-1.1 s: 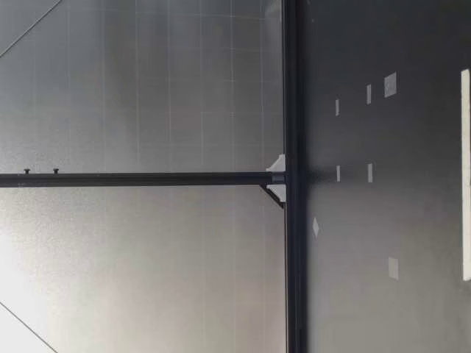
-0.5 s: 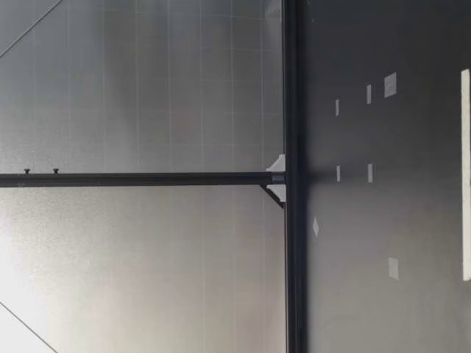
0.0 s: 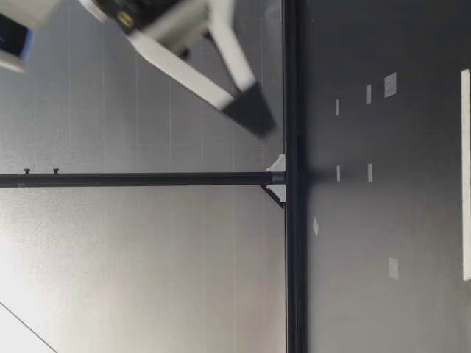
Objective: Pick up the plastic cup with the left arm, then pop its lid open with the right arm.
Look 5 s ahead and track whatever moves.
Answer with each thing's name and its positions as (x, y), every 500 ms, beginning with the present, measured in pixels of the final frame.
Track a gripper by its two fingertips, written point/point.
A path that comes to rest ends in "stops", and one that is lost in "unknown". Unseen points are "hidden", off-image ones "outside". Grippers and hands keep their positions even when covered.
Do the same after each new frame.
clear plastic cup: hidden hidden hidden hidden hidden hidden hidden hidden (278, 239) (244, 201) (244, 203)
clear plastic lid: hidden hidden hidden hidden hidden hidden hidden hidden (266, 230) (231, 193) (230, 196)
left gripper: outside outside outside outside outside outside outside outside (304, 230)/(287, 231) (268, 186)/(254, 194) (268, 187)/(255, 195)
right gripper: (269, 133)/(265, 135) (391, 247)/(382, 245) (457, 306)/(449, 295) (470, 319)/(466, 300) (470, 317)/(469, 292) (470, 299)/(470, 276) (470, 288)/(470, 268) (421, 238)/(431, 223) (324, 167)/(358, 162) (201, 157)/(274, 160) (179, 170)/(257, 178)

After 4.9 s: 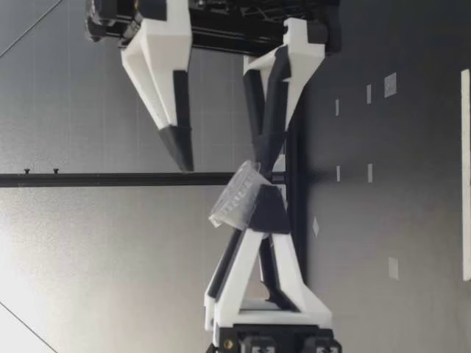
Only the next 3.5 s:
clear plastic cup: (246, 201) (237, 210) (255, 219) stops
clear plastic lid: (233, 193) (218, 207) (225, 243) stops
left gripper: (270, 186)/(256, 194) (262, 190)/(250, 197) (287, 200)/(271, 205) stops
right gripper: (188, 171)/(264, 179) (146, 166)/(230, 175) (32, 141)/(107, 163) (160, 132)/(158, 151) (166, 130)/(162, 149) (174, 132)/(169, 150) (177, 132)/(171, 151) (178, 132)/(171, 151)

